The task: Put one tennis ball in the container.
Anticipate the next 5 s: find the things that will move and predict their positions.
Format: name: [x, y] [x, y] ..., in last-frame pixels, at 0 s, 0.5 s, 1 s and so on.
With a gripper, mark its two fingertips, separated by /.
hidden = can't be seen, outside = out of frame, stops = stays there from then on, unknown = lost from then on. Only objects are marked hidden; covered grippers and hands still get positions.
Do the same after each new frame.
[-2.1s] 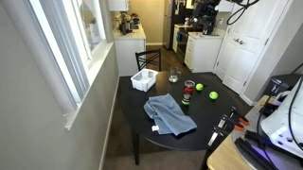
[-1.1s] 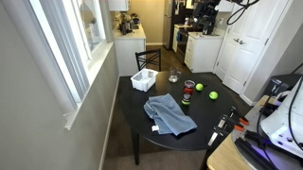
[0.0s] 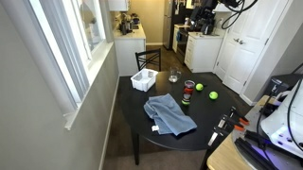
gripper: [202, 32]/[192, 30] [202, 34]/[192, 31] [205, 43]/[195, 39] [206, 54]/[196, 51] [211, 59]/[202, 59] [213, 60]/[203, 60] [213, 60]/[203, 60] [211, 59]/[202, 60] [209, 61]/[199, 61] [208, 66]/[198, 66] [207, 66]/[197, 66]

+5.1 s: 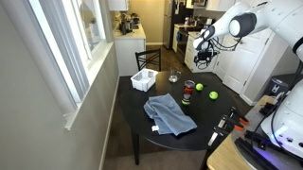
gripper: [207, 66]/[197, 66] [208, 71]/[199, 71] [210, 73]/[200, 74] [208, 72]/[199, 72] [203, 75]/[195, 75] [202, 83]/[193, 82] [205, 88]/[196, 87] [205, 87]/[196, 87] [208, 85]/[199, 86] stops

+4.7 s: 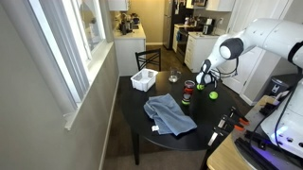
yellow-green tennis ball: [200, 86] [200, 86] [200, 86] [199, 85] [198, 82] [195, 77] [197, 69] [195, 68] [191, 73] [189, 76] [190, 79]
gripper: [207, 84]/[198, 84] [206, 85]/[198, 85] [204, 85]/[196, 85] [203, 86]/[197, 85] [200, 82]/[194, 81] [197, 77]/[192, 75] [200, 68]/[194, 67] [199, 66]/[193, 65] [194, 73]/[188, 72] [190, 74]/[184, 74] [193, 78]/[187, 78]

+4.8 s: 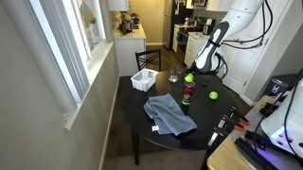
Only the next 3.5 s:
yellow-green tennis ball: [189, 78] [192, 80] [193, 80] [191, 81] [189, 86] [188, 90] [187, 93] [187, 95]

